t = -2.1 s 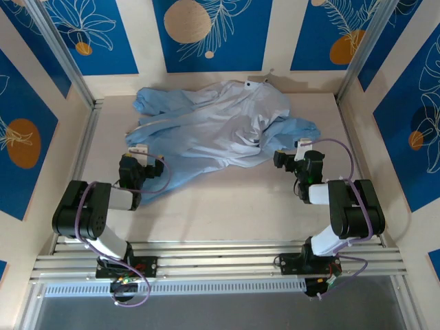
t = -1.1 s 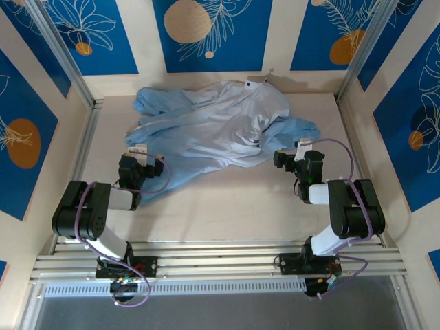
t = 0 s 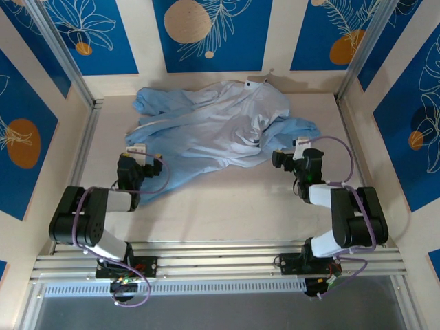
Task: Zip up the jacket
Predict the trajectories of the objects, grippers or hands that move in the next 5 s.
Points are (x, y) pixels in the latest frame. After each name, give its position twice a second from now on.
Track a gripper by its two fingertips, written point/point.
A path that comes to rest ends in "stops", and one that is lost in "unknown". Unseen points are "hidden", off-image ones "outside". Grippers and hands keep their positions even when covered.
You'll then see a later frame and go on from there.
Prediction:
blue and white zip jacket: (213, 133) (213, 133) (217, 135) (233, 141) (233, 142) (234, 142) (223, 146) stops
robot's left gripper: (132, 153)/(156, 155) (135, 145)/(154, 144) (174, 178)/(187, 176) (222, 183)/(236, 187) (190, 131)/(202, 130) (181, 148)/(190, 146) (163, 185)/(172, 182) (165, 173)/(171, 171) (180, 178)/(180, 178) (173, 184)/(173, 184) (174, 183)/(175, 183)
robot's right gripper: (277, 151)/(300, 150) (265, 142)/(289, 141) (243, 149)/(255, 153) (252, 149)/(262, 153) (242, 165)/(253, 168) (245, 162)/(254, 165) (231, 146)/(238, 147) (245, 148)/(253, 149) (235, 157)/(241, 157) (235, 152)/(237, 153) (246, 147)/(251, 148)

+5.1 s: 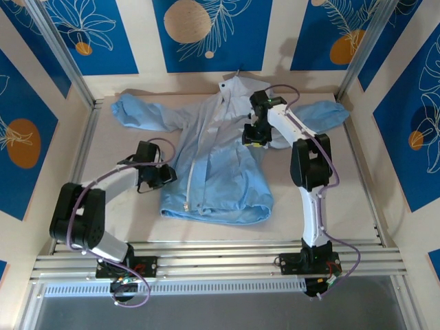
robot's left gripper: (172, 180)/(174, 179) (183, 194)/(185, 193) (183, 196)/(186, 195) (182, 194)/(184, 193) (174, 192)/(177, 190) (182, 193)/(185, 192) (180, 202)/(184, 201) (180, 202)/(184, 201) (180, 203)/(184, 201) (182, 203)/(186, 201) (178, 200)/(183, 198)
robot's right gripper: (246, 145)/(253, 146) (206, 187)/(219, 187) (205, 195)/(210, 194) (231, 190)/(237, 190) (238, 191)/(246, 190) (216, 189)/(225, 187) (210, 197)/(215, 197) (209, 199)/(210, 199) (204, 205)/(210, 204) (204, 208)/(212, 206) (214, 205)/(221, 204)

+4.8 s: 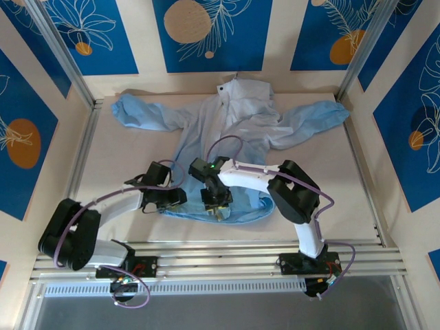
robot's left gripper: (181, 202)/(184, 201) (179, 200)/(183, 198) (171, 195)/(180, 191) (175, 182)/(181, 176) (197, 204)/(202, 200) (205, 204)/(208, 200) (210, 204)/(211, 202) (210, 202)/(210, 202) (206, 202)/(206, 202) (201, 203)/(201, 203) (199, 209)/(199, 209)
robot's right gripper: (212, 208)/(220, 207) (214, 206)/(216, 206) (202, 199)/(202, 199) (192, 183)/(192, 183) (207, 200)/(207, 200) (209, 198)/(209, 198) (212, 200)/(212, 200) (208, 192)/(213, 195) (206, 190)/(206, 190) (200, 190)/(208, 193) (198, 190)/(202, 191)

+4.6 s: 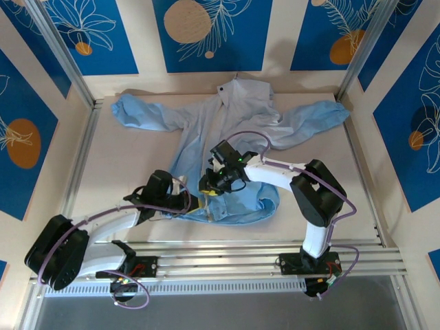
robot's left gripper: (201, 206)/(201, 206) (199, 210)/(199, 210) (184, 199)/(192, 194) (190, 194)/(194, 191) (191, 200)/(194, 197) (191, 198)/(194, 196) (191, 200)/(191, 200) (185, 203)/(185, 203) (186, 203)/(186, 203) (191, 202)/(191, 202) (194, 204)/(194, 204)
robot's right gripper: (201, 191)/(206, 192) (199, 190)/(201, 191) (195, 181)/(195, 181) (194, 176)/(194, 176) (194, 178)/(194, 178) (193, 179)/(193, 179) (189, 177)/(195, 180) (213, 192)/(225, 194) (213, 214)/(226, 214) (216, 207)/(216, 207) (203, 198)/(214, 197)

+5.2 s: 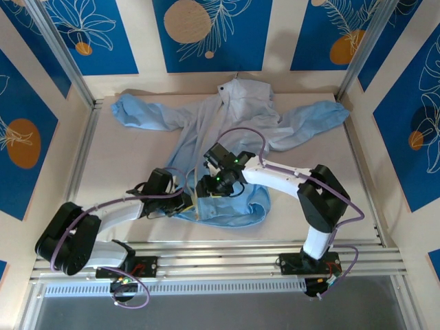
robot's left gripper: (192, 205)/(192, 205) (191, 207)/(191, 207) (195, 191)/(195, 191) (202, 174)/(202, 174) (201, 177)/(201, 177) (200, 171)/(200, 171) (201, 159)/(201, 159) (203, 157)/(203, 157) (203, 156)/(203, 156) (204, 159)/(204, 159) (203, 161)/(203, 161)
robot's right gripper: (201, 195)/(212, 195) (197, 206)/(206, 205) (220, 182)/(220, 182) (212, 172)/(212, 172) (216, 163)/(216, 163) (215, 160)/(215, 160) (219, 154)/(219, 154) (218, 151)/(218, 151) stops

